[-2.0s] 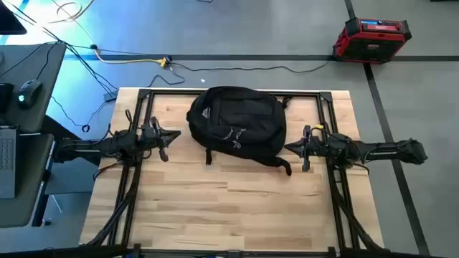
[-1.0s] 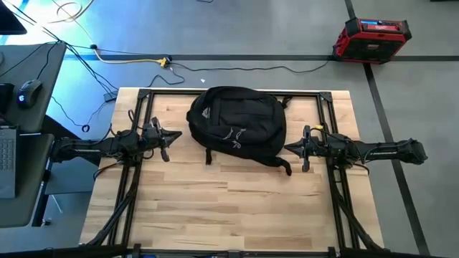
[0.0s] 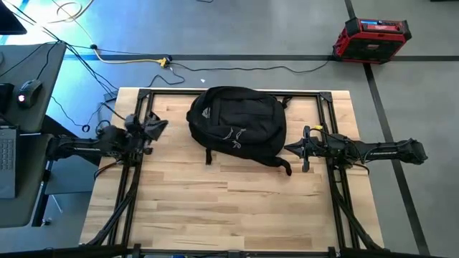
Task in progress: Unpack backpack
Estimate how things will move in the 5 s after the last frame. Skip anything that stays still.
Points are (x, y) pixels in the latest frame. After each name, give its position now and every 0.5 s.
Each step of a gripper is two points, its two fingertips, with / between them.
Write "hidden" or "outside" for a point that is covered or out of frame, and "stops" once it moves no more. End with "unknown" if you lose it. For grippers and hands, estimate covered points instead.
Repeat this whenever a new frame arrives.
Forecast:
black backpack: (238, 123) (238, 123) (238, 123) (239, 124) (243, 127) (244, 134) (244, 138) (235, 131) (225, 125) (225, 130) (233, 141)
left gripper: (168, 120)/(168, 123) (201, 121)/(200, 125) (218, 122)/(214, 134) (216, 125)/(211, 137) (214, 130)/(213, 133) (211, 134)/(210, 136) (215, 139)/(213, 142) (213, 137)/(211, 140) (206, 134)/(205, 136) (207, 143)/(207, 145) (214, 161)/(215, 163)
right gripper: (284, 145)/(284, 147) (284, 145)/(284, 147) (284, 145)/(284, 147) (284, 145)/(284, 147) (284, 145)/(284, 147) (284, 144)/(284, 146) (286, 138)/(286, 140) (296, 143)/(296, 144) (287, 155)/(288, 162) (271, 164)/(273, 175) (261, 168)/(261, 182)

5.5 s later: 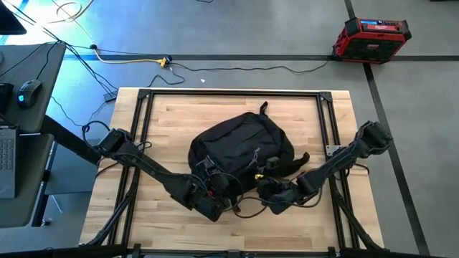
black backpack: (240, 152) (229, 163) (225, 171) (225, 170) (227, 164) (228, 158) stops
left gripper: (222, 178)/(224, 181) (219, 183)/(221, 186) (214, 201)/(216, 202) (217, 194)/(219, 196) (216, 187)/(218, 188) (214, 183)/(217, 184) stops
right gripper: (251, 173)/(250, 188) (247, 175)/(244, 191) (252, 172)/(247, 188) (252, 173)/(248, 189) (254, 174)/(251, 191) (255, 171)/(251, 186) (251, 162)/(244, 176) (247, 165)/(242, 179) (247, 169)/(243, 182) (248, 166)/(243, 179) (249, 163)/(244, 176)

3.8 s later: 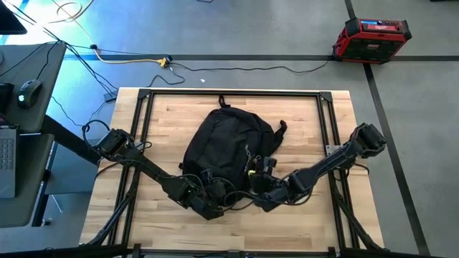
black backpack: (229, 156) (228, 156) (228, 157) (227, 157) (228, 161) (229, 168) (230, 176) (230, 178) (238, 178) (239, 166) (231, 151)
left gripper: (215, 181)/(217, 183) (215, 182)/(217, 183) (215, 182)/(217, 183) (214, 182)/(217, 183) (218, 181)/(221, 185) (224, 180)/(232, 188) (231, 178)/(242, 191) (240, 180)/(249, 195) (249, 184)/(253, 191) (251, 174)/(252, 176) (241, 159)/(243, 161)
right gripper: (246, 171)/(242, 183) (247, 167)/(243, 180) (249, 164)/(244, 177) (250, 161)/(245, 174) (252, 169)/(248, 179) (256, 176)/(253, 182) (260, 182)/(258, 185) (259, 182)/(258, 185) (260, 182)/(258, 185) (259, 186)/(258, 189) (261, 192)/(260, 195)

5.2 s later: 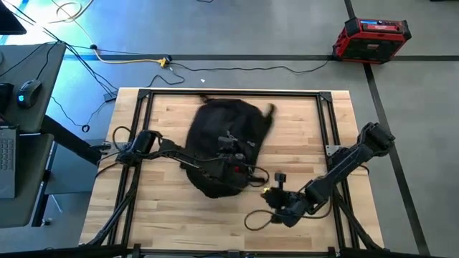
black backpack: (226, 147) (220, 159) (214, 170) (209, 180) (211, 182) (212, 182) (213, 174) (215, 160) (214, 156) (209, 168) (205, 181)
left gripper: (235, 155)/(237, 156) (232, 163)/(234, 164) (228, 171)/(230, 172) (225, 177)/(229, 180) (226, 180)/(236, 187) (227, 172)/(240, 180) (236, 168)/(242, 172) (235, 155)/(238, 155) (233, 150)/(236, 150) (228, 156)/(230, 157) (222, 163)/(224, 164)
right gripper: (263, 194)/(261, 197) (257, 191)/(256, 194) (251, 187)/(250, 190) (247, 185)/(247, 188) (250, 188)/(249, 191) (251, 190)/(250, 193) (252, 190)/(251, 193) (253, 190)/(252, 193) (256, 187)/(256, 190) (258, 189)/(257, 192) (260, 191)/(259, 194)

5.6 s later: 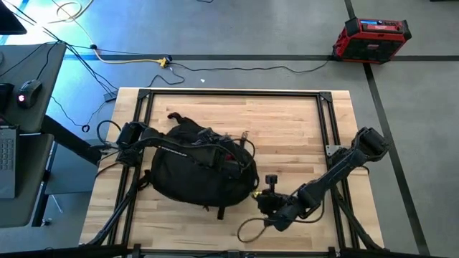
black backpack: (202, 166) (202, 185) (202, 187) (201, 188) (200, 189) (199, 190) (199, 190) (195, 186) (193, 188) (197, 187) (199, 186)
left gripper: (216, 148)/(218, 150) (215, 158)/(217, 160) (226, 160)/(231, 169) (232, 164)/(238, 173) (236, 169)/(240, 175) (239, 173)/(241, 177) (239, 172)/(241, 175) (233, 165)/(235, 166) (222, 158)/(228, 158) (225, 164)/(232, 174) (230, 180)/(228, 194)
right gripper: (255, 196)/(255, 199) (260, 184)/(258, 187) (259, 185)/(257, 188) (257, 187)/(256, 190) (256, 191)/(255, 194) (254, 196)/(253, 198) (253, 195)/(253, 198) (250, 198)/(249, 201) (249, 199)/(248, 201) (256, 190)/(255, 193) (258, 187)/(256, 190)

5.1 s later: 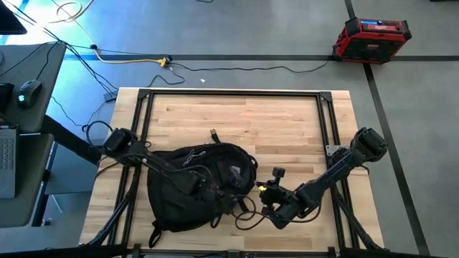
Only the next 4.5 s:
left gripper: (230, 183)/(227, 199) (236, 185)/(233, 199) (236, 181)/(236, 194) (235, 188)/(234, 202) (236, 196)/(232, 206) (237, 196)/(236, 202) (237, 193)/(236, 198) (237, 193)/(234, 199) (239, 194)/(236, 199) (242, 195)/(241, 199)

